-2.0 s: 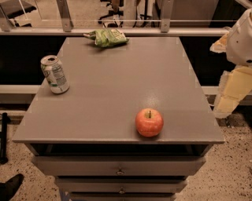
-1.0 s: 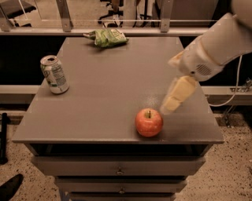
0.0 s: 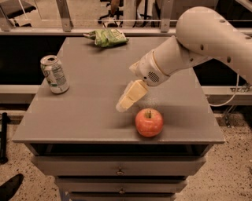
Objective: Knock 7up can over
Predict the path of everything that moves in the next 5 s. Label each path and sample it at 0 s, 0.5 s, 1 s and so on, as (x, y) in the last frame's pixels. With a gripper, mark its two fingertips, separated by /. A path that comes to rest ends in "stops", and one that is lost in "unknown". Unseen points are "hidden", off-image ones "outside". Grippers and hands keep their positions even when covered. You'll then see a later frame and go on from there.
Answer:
white and green 7up can: (55, 75) (55, 75) (55, 75) (55, 75) (55, 75) (55, 75) (55, 75) (56, 69) (59, 68) stops
robot gripper with yellow fingers: (119, 109)/(130, 68) (111, 100)/(126, 59) (96, 89)/(113, 51) (82, 83)/(98, 48) (67, 84)/(82, 51) (59, 85)/(74, 54) (55, 83)/(70, 55) (64, 71)/(71, 59) (80, 61)/(80, 58) (89, 58)/(90, 55) (82, 63)/(86, 55)

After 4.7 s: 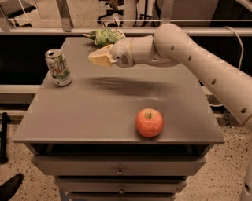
white and green 7up can: (59, 68) (59, 68) (59, 68) (59, 68) (59, 68) (63, 65) (67, 63) (88, 55) (103, 57) (114, 63) (116, 66)
robot gripper with yellow fingers: (89, 58)/(90, 56) (79, 66)/(84, 54) (70, 72)/(79, 50) (60, 78)/(72, 48) (50, 82)/(62, 55) (53, 78)/(63, 57) (55, 73)/(64, 58) (77, 65)/(85, 51) (96, 70)/(102, 54) (109, 77)/(113, 60) (113, 80)/(115, 63)

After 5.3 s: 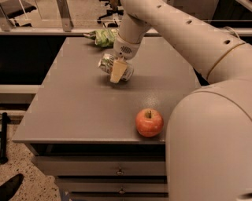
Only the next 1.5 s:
white and green 7up can: (116, 68) (115, 72) stops
robot gripper with yellow fingers: (114, 81)/(116, 65) (113, 87)/(116, 65) (115, 88)/(119, 59) (118, 86)/(122, 56)

